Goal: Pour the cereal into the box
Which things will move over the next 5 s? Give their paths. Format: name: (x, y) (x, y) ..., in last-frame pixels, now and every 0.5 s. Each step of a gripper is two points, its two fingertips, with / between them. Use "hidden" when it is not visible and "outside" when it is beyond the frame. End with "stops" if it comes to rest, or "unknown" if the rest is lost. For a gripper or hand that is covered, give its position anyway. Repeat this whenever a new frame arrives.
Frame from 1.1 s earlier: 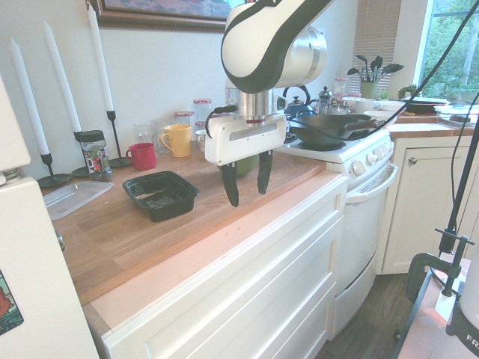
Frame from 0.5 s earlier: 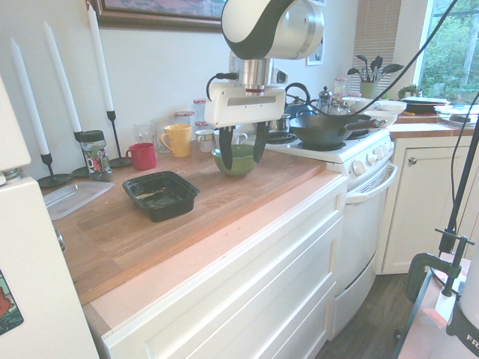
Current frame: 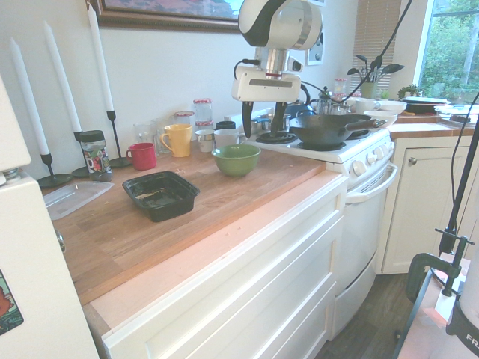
green bowl: (237, 160) (237, 160) (237, 160) (238, 160) (240, 160) (242, 159) (240, 151) (239, 142) (222, 130) (190, 137) (178, 138)
brown cereal flakes: hidden hidden hidden hidden hidden hidden hidden (239, 144) (223, 135) (191, 142) (177, 154)
robot gripper: (248, 138)/(273, 137) (249, 146)/(273, 149) (251, 154)/(274, 161) (253, 158)/(271, 165) (254, 159)/(267, 165) (256, 160)/(263, 165) (255, 150)/(262, 154) (255, 141)/(262, 143) (239, 126)/(245, 129) (208, 133)/(215, 132) (195, 130)/(200, 128)

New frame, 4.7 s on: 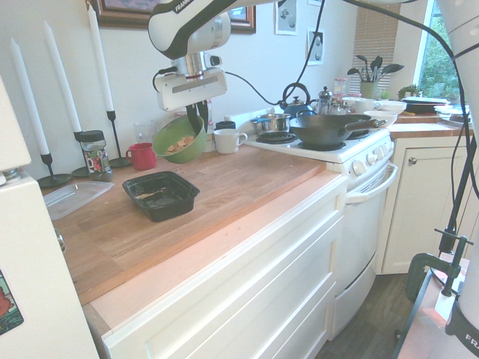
green bowl: (180, 139) (177, 137) (174, 135) (170, 134) (165, 133) (163, 136) (174, 129) (210, 129) (222, 137) (234, 146) (245, 154)
brown cereal flakes: (181, 145) (174, 160) (168, 174) (162, 187) (160, 195) stops
robot gripper: (199, 135)/(205, 133) (192, 126)/(197, 124) (186, 118)/(190, 115) (180, 111)/(183, 107) (177, 110)/(179, 106) (175, 114)/(177, 109) (191, 117)/(196, 113) (228, 125)/(235, 123) (238, 133)/(245, 132) (248, 141)/(254, 141) (257, 148)/(263, 150)

